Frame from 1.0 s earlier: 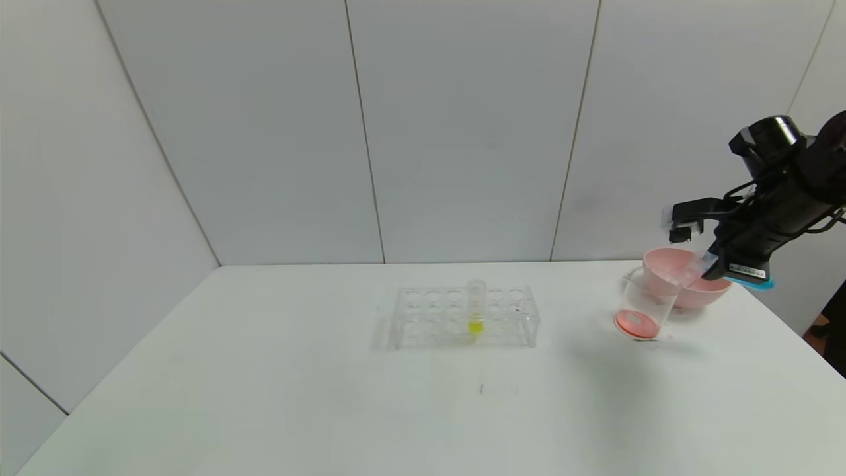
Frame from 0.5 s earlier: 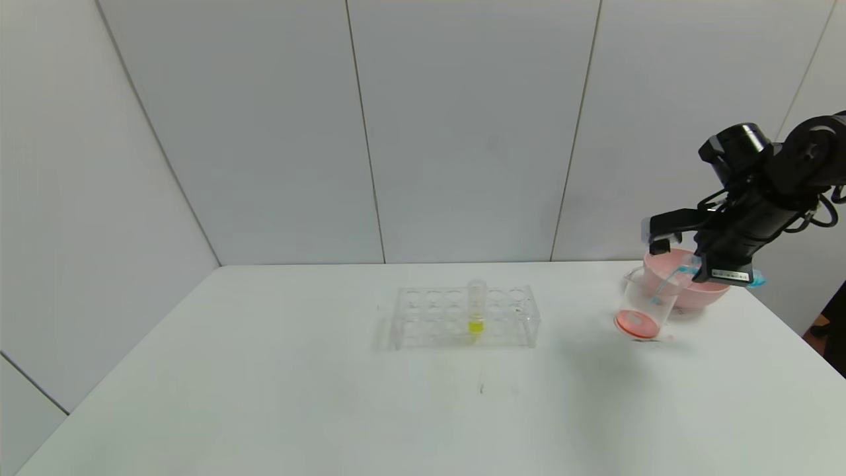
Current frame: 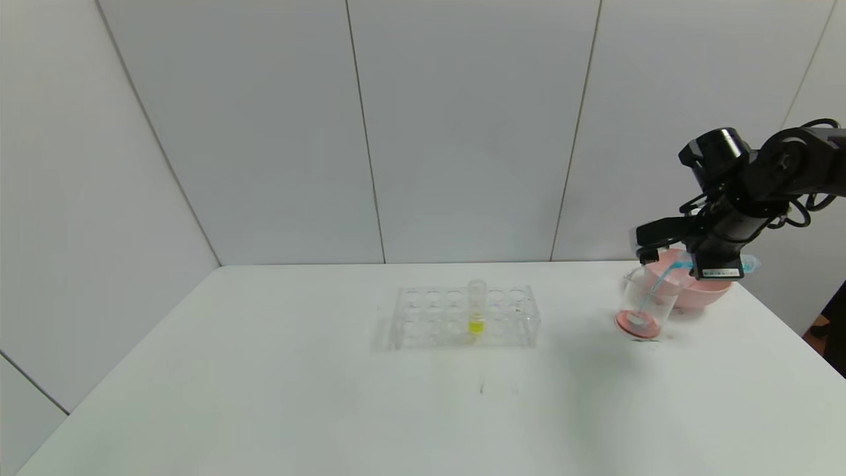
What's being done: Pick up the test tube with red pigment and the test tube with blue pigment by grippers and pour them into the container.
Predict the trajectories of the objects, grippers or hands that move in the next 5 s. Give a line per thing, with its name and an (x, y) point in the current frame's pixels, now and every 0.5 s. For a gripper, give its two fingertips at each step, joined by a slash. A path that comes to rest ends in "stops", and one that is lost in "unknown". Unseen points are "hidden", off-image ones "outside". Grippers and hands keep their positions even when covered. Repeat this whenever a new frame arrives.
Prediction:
clear test tube with blue pigment: (714, 266) (719, 260) (723, 255) (722, 250) (714, 254) (698, 267) (679, 261) (677, 245) (697, 244) (705, 248) (705, 241)
robot's right gripper: (695, 271)/(692, 256) (698, 268)/(693, 253) (701, 265)/(694, 251) (704, 258)/(697, 244) (700, 258)/(693, 243) (669, 267)/(671, 254) (655, 250)/(665, 242) (663, 223)/(678, 221) (699, 223)/(716, 224) (709, 225)/(727, 225) (711, 212)/(727, 213)

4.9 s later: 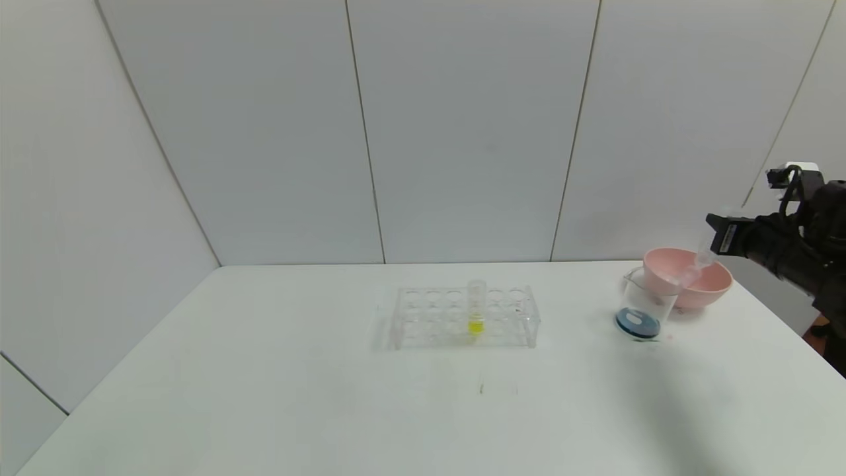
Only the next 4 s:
clear test tube with blue pigment: (709, 239) (694, 247) (685, 259) (678, 271) stops
robot's right gripper: (713, 218)/(730, 219) (697, 221)/(711, 223) (684, 230)/(708, 233) (666, 222)/(709, 225) (608, 214)/(657, 215) (646, 196)/(711, 198) (833, 188)/outside outside outside

